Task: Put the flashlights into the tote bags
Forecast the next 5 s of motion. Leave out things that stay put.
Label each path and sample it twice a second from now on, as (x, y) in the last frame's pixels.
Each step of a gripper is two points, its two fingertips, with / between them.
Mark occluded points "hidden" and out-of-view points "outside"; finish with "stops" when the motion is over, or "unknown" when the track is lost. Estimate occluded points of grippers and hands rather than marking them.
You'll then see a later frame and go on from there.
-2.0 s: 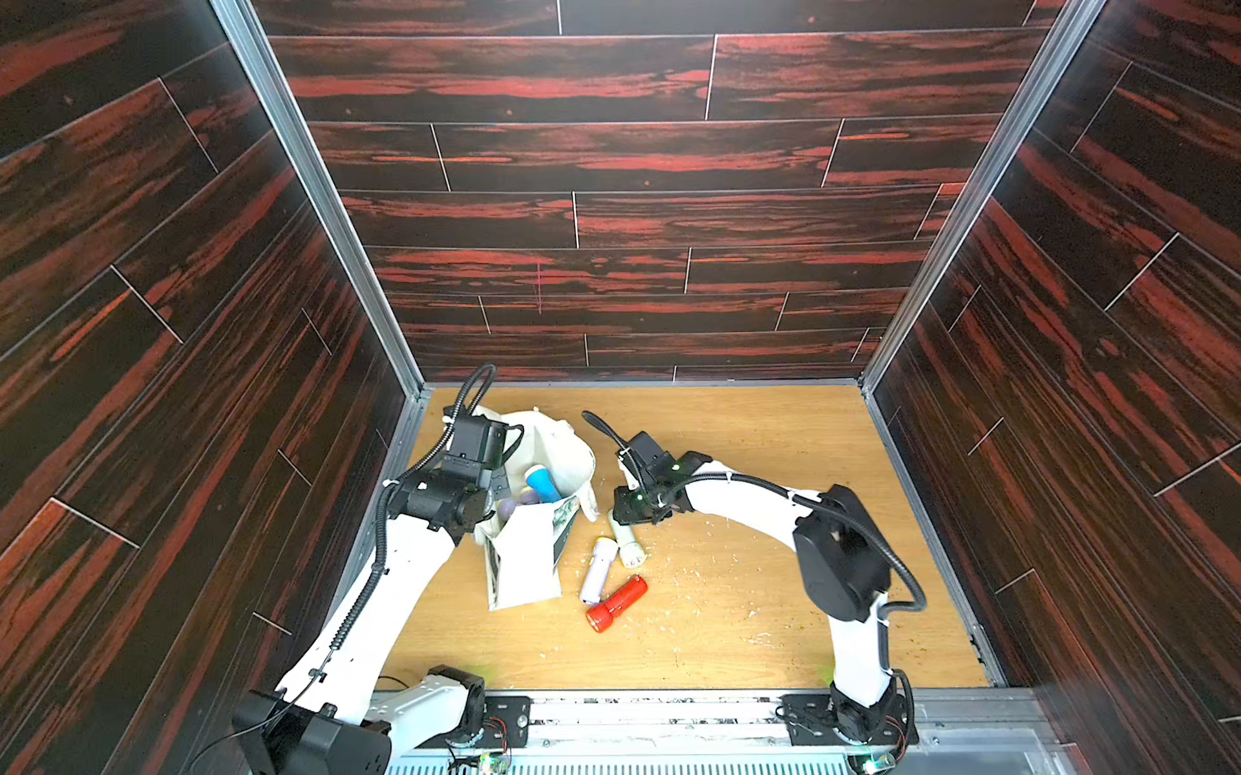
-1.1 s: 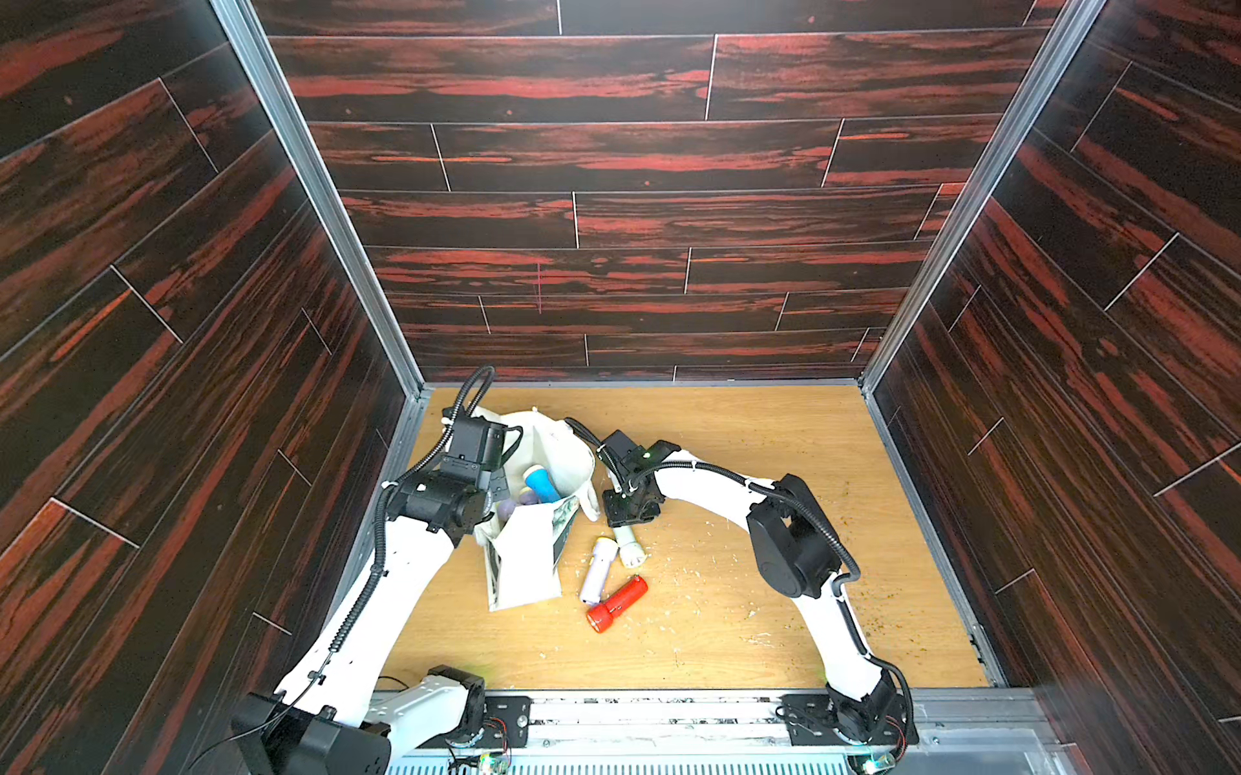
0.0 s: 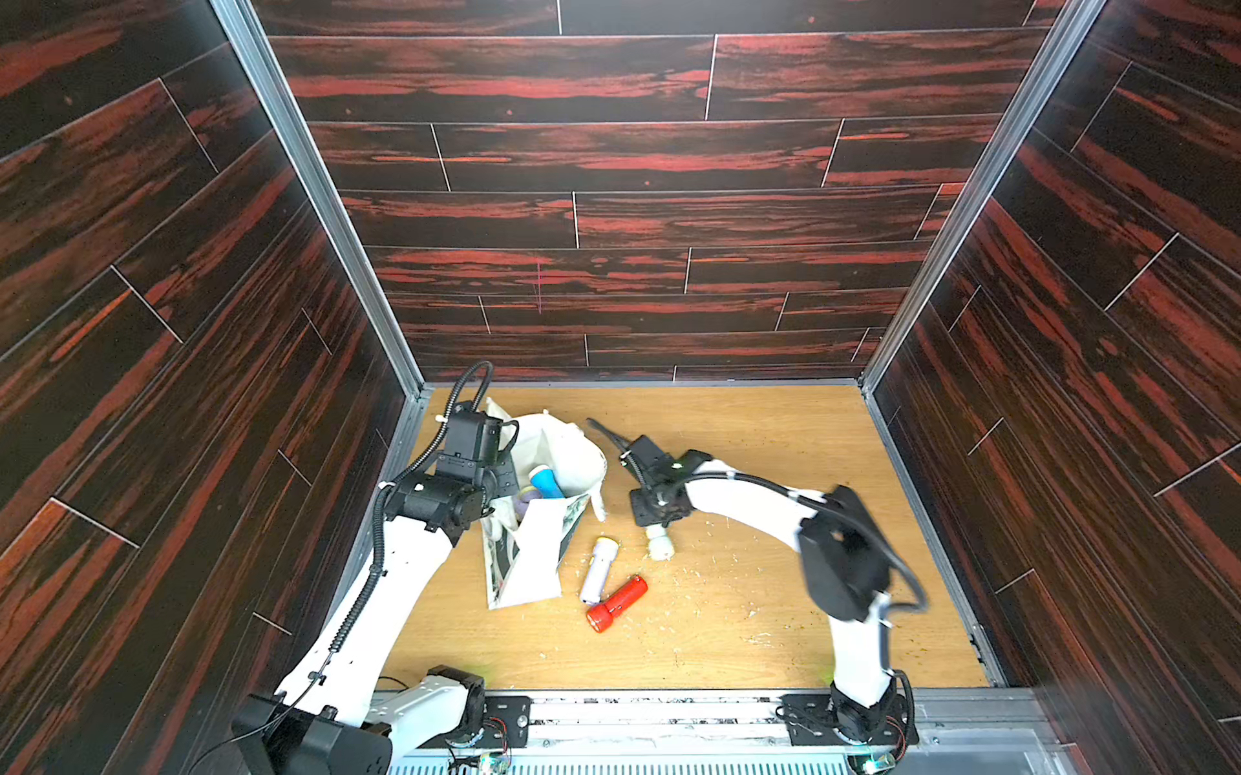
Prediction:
white patterned tote bag: (537, 506) (545, 501) (557, 498) (571, 499) stops
pale green flashlight: (655, 533) (676, 505) (670, 486) (653, 479) (628, 480) (611, 496) (605, 502) (601, 502) (599, 500) stops
blue flashlight: (547, 486) (553, 487) (568, 491) (588, 496) (597, 500) (595, 502) (591, 508) hidden hidden hidden hidden
purple flashlight: (525, 502) (539, 505) (556, 510) (568, 511) stops
robot's left gripper: (492, 469)/(492, 469) (523, 459)/(523, 459) (551, 458)/(551, 458) (565, 462)/(565, 462) stops
robot's right gripper: (642, 514)/(659, 511) (663, 483)/(681, 482) (660, 469)/(677, 467) (644, 463)/(660, 460) (610, 462)/(625, 456) (592, 487)/(606, 481) (585, 498)/(599, 494) (580, 502)/(594, 501) (580, 502)/(595, 501) (579, 503)/(600, 502) (575, 500)/(605, 497)

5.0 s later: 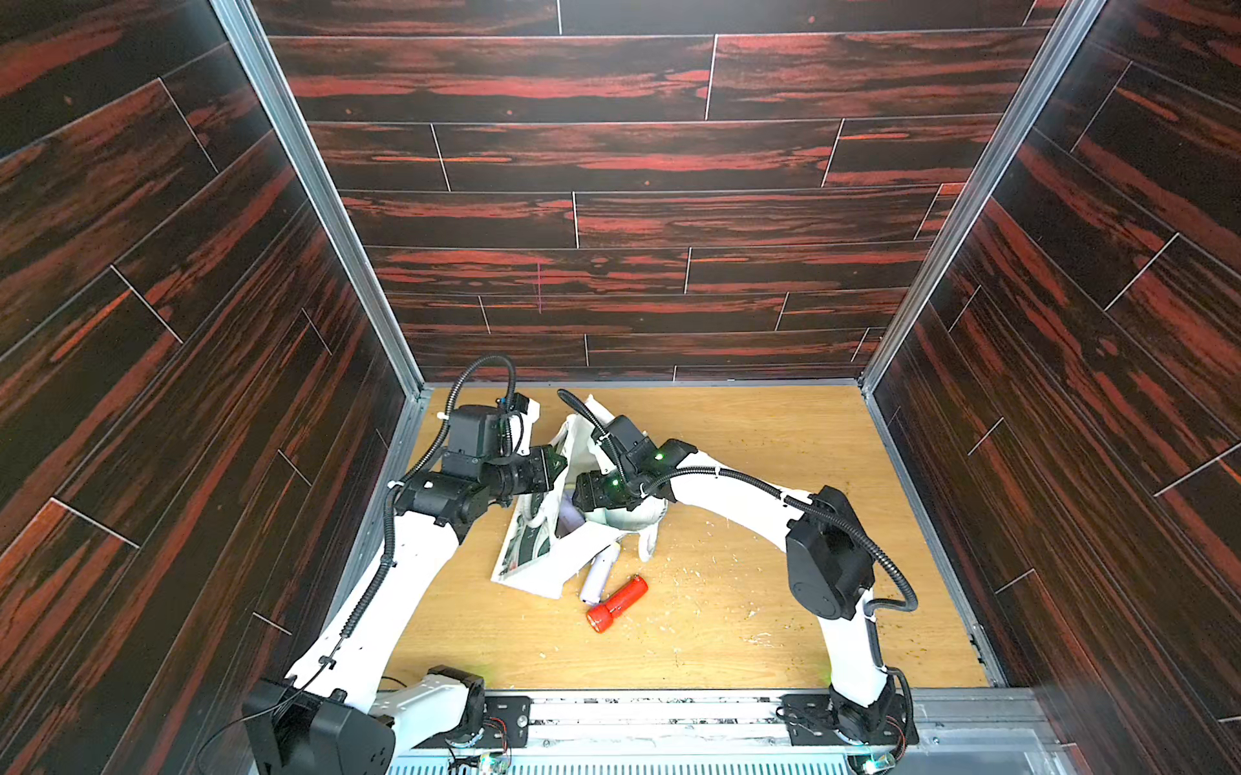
white patterned tote bag: (578, 500) (571, 497) (562, 494) (534, 498) (512, 502) stops
pale green flashlight: (591, 500) (580, 498) (567, 496) (526, 504) (492, 510) stops
white flashlight: (599, 570) (599, 570) (599, 570) (599, 570) (599, 570) (598, 570) (596, 570) (592, 570) (591, 570) (591, 568) (612, 529)
blue flashlight: hidden hidden (583, 492) (545, 489) (513, 486) (508, 485) stops
robot's left gripper: (565, 462)/(566, 462) (542, 465)/(543, 465) (514, 465)/(514, 465) (476, 472)/(476, 472) (451, 483)/(451, 482) stops
robot's right gripper: (575, 500)/(605, 497) (603, 460)/(633, 455) (634, 510)/(662, 508) (608, 563)/(633, 561) (584, 571)/(610, 570) (581, 578)/(609, 576) (581, 580)/(607, 578) (578, 580)/(601, 578) (577, 579)/(599, 578) (580, 576)/(597, 575) (591, 546)/(609, 546)

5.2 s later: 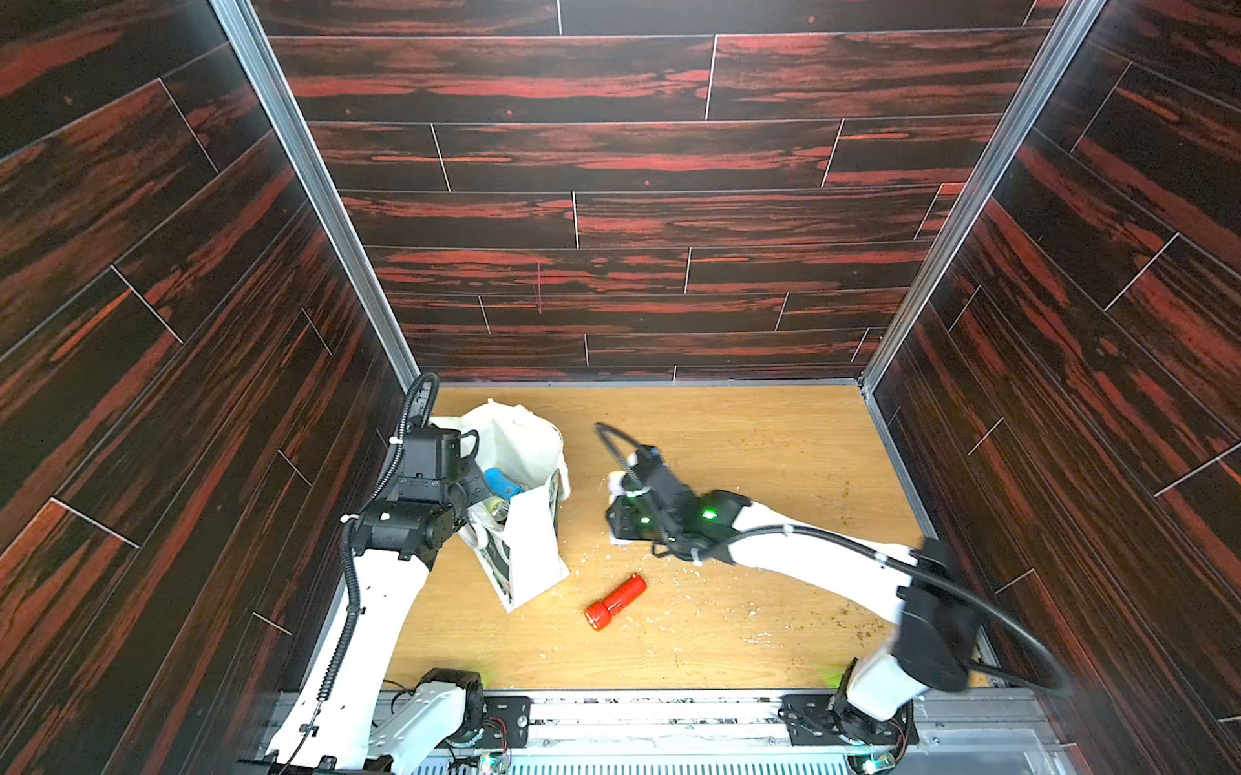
white patterned tote bag: (512, 500) (524, 498) (538, 493) (551, 490) (562, 490) (562, 490) (563, 490) (564, 490) (573, 493) (587, 498) (585, 500)
pale green flashlight: (493, 512) hidden hidden hidden hidden hidden hidden hidden hidden (570, 502) (566, 502)
white flashlight: (622, 510) (646, 498) (641, 477) (626, 460) (598, 450) (587, 455) (584, 470) (584, 481) (594, 487) (611, 494) (609, 497)
blue flashlight: (504, 484) (518, 492) (537, 488) (553, 485) (564, 480) (564, 480) (564, 480) (563, 479) (573, 484) (591, 492) (590, 492)
robot's left gripper: (462, 476)/(463, 476) (501, 460)/(501, 460) (528, 459)/(528, 458) (549, 461)/(549, 461) (552, 462)/(552, 462) (552, 462)/(552, 462) (553, 462)/(553, 462) (554, 461)/(554, 461) (549, 461)/(549, 461) (540, 466)/(540, 466) (527, 466)/(527, 466)
robot's right gripper: (609, 515)/(626, 516) (632, 503)/(649, 503) (636, 479)/(652, 479) (610, 462)/(625, 460) (588, 456)/(602, 455) (579, 465)/(594, 464) (575, 486)/(590, 486) (572, 498)/(587, 498) (565, 493)/(596, 492) (585, 456)/(617, 454) (609, 488)/(644, 486)

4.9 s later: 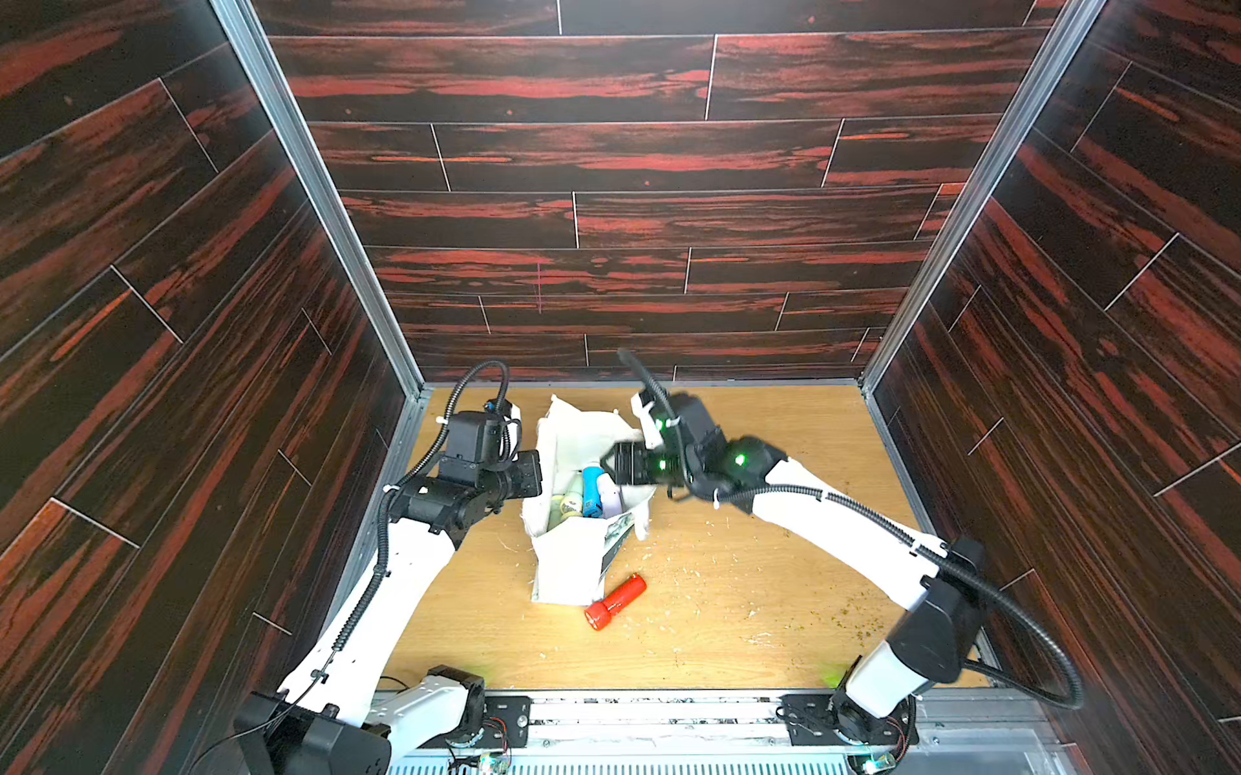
white patterned tote bag: (586, 500) (582, 502) (574, 504) (560, 505) (535, 508) (535, 508) (535, 508) (535, 508) (549, 500) stops
pale green flashlight: (568, 502) (560, 502) (555, 504) (535, 506) (504, 512) (504, 512) (505, 512) (506, 512) hidden hidden hidden
white flashlight: (609, 496) (609, 500) (605, 500) (586, 499) (554, 496) (553, 495) (553, 494) (553, 494) (562, 496) stops
red flashlight: (615, 601) (615, 601) (615, 601) (615, 601) (615, 601) (616, 602) (625, 604) (636, 606) (677, 550) (666, 480) (608, 440)
blue flashlight: (591, 492) (587, 492) (584, 492) (564, 492) (531, 491) (529, 490) (529, 490) (529, 490) (539, 492) stops
robot's left gripper: (535, 466)/(535, 466) (502, 467)/(502, 467) (489, 469)/(489, 469) (465, 474)/(465, 474) (452, 475)/(452, 475) (453, 476)/(453, 476) (454, 477)/(454, 477) (463, 474)/(463, 474) (521, 458)/(521, 458) (545, 456)/(545, 456) (534, 461)/(534, 461)
robot's right gripper: (601, 463)/(634, 462) (643, 523)/(677, 529) (643, 526)/(680, 531) (648, 544)/(681, 552) (623, 572)/(658, 581) (616, 587)/(649, 595) (615, 590)/(641, 597) (621, 587)/(638, 592) (673, 525)/(690, 533) (667, 450)/(685, 452) (585, 410)/(601, 405)

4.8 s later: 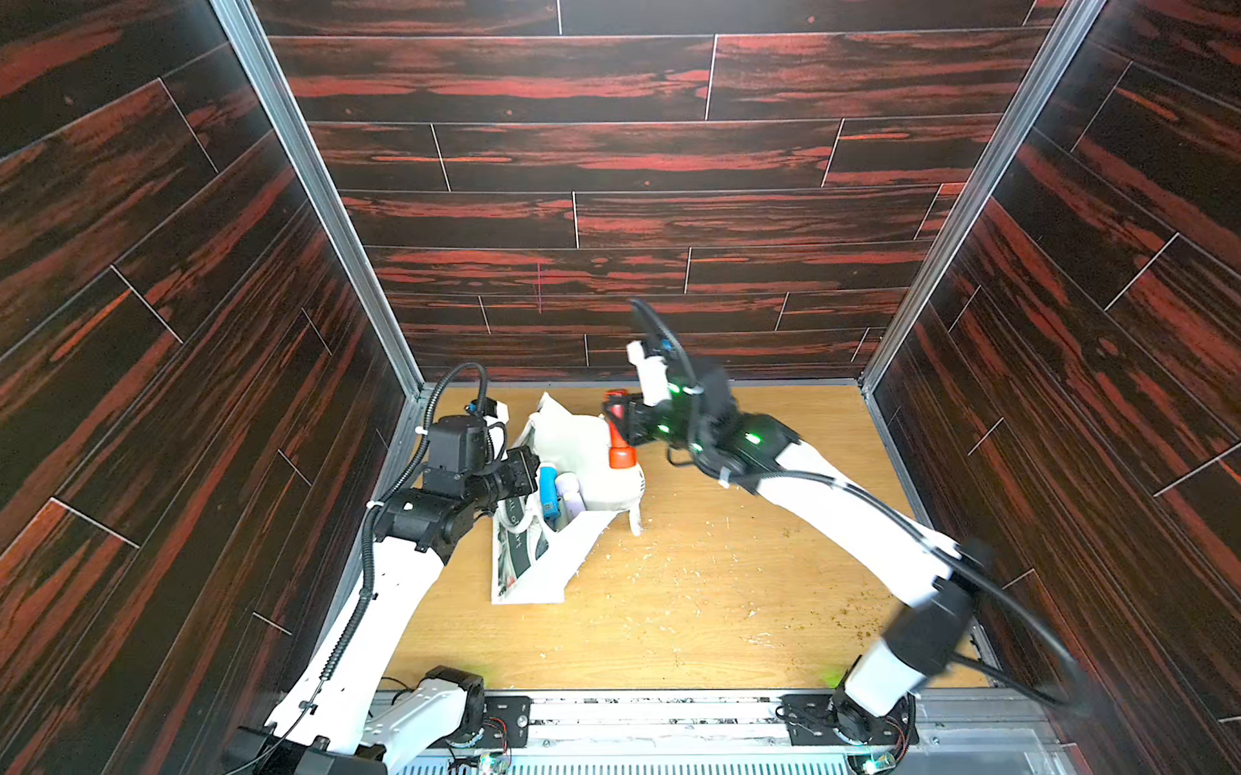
white patterned tote bag: (558, 496) (555, 498) (553, 499) (551, 500) (549, 500) (549, 500) (549, 500) (553, 498) (586, 490) (650, 480) (651, 480)
pale green flashlight: hidden hidden hidden hidden hidden hidden hidden hidden (561, 489) (624, 479) (624, 479)
white flashlight: (570, 498) (566, 498) (565, 498) (564, 498) (563, 497) (562, 496) (562, 496) (567, 495) (602, 488) (669, 479) (669, 479)
red flashlight: (620, 428) (582, 465) (570, 474) (558, 482) (546, 495) (542, 500) (543, 500) (547, 498) (580, 490) (644, 480) (644, 480)
blue flashlight: (549, 492) (543, 492) (541, 492) (539, 492) (539, 489) (539, 488) (539, 488) (544, 487) (583, 479) (655, 471) (655, 471)
robot's left gripper: (538, 460)/(538, 460) (527, 461)/(527, 461) (523, 463)/(523, 463) (520, 465)/(520, 465) (519, 465)/(519, 465) (515, 466)/(515, 466) (514, 467)/(514, 467) (515, 467)/(515, 467) (549, 451)/(549, 451) (588, 443)/(605, 440) (465, 444)/(520, 426)
robot's right gripper: (604, 406)/(621, 402) (564, 445)/(578, 439) (548, 473)/(562, 467) (545, 470)/(559, 465) (542, 470)/(564, 462) (570, 449)/(597, 440) (609, 461)/(635, 458) (605, 467)/(611, 467) (643, 454)/(644, 454) (696, 448)/(711, 450) (762, 412)/(811, 429)

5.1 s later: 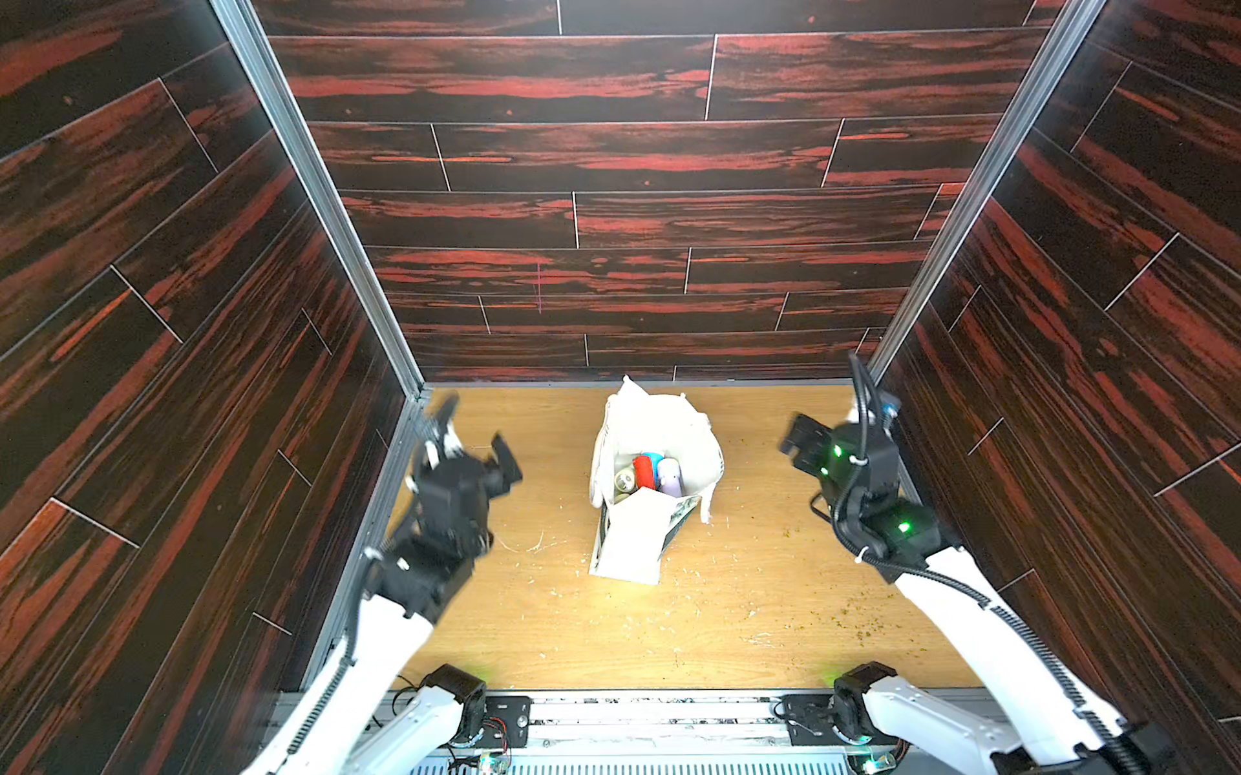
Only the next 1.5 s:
robot's left gripper: (445, 458)/(500, 439) (434, 505)/(484, 493) (447, 505)/(492, 494) (447, 496)/(492, 485)
robot's right gripper: (795, 418)/(843, 441) (819, 486)/(870, 502) (809, 485)/(855, 494) (803, 479)/(849, 485)

